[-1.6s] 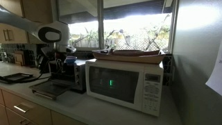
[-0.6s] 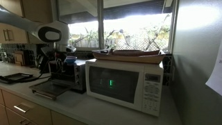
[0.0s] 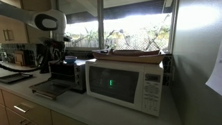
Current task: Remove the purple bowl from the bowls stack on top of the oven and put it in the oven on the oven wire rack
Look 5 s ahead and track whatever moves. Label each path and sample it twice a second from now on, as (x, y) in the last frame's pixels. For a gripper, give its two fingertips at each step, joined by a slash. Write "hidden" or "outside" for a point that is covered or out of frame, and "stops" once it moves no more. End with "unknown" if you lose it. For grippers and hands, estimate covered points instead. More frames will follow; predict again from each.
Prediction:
purple bowl: (70, 59) (70, 59) (70, 59) (70, 59) (70, 59) (70, 59) (70, 59) (70, 59) (71, 58) (74, 55) (73, 49)
gripper: (61, 65)/(56, 61) (58, 57)/(52, 54) (60, 56)/(55, 52) (59, 53)/(58, 50) (61, 56)/(62, 53) (63, 58)/(65, 56) (65, 58)/(67, 56) (67, 59)/(68, 58) (69, 58)/(69, 58) (72, 54)/(72, 54) (75, 49)/(75, 49)

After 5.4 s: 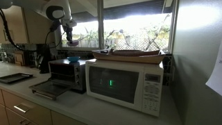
purple bowl: (73, 43) (61, 45) (47, 50) (37, 60) (38, 66) (43, 69) (48, 71) (52, 72) (57, 72) (62, 71) (65, 71)
gripper: (72, 44)/(72, 44) (61, 45)/(61, 44) (50, 49)/(50, 49) (42, 60)/(41, 60) (40, 65)/(40, 65) (42, 68)/(42, 68) (49, 72)/(49, 72) (51, 73)/(51, 73) (56, 72)/(56, 72) (61, 72)/(61, 72) (63, 72)/(63, 71)

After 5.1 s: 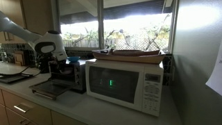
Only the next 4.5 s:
gripper: (63, 72)/(63, 71) (64, 73)/(64, 72) (61, 76)/(64, 72) (61, 74)/(65, 67) (61, 73)/(63, 65) (57, 72)/(56, 64) (51, 66)/(46, 60) (51, 55)/(44, 51) (52, 48)/(44, 45) (52, 48)/(44, 45)

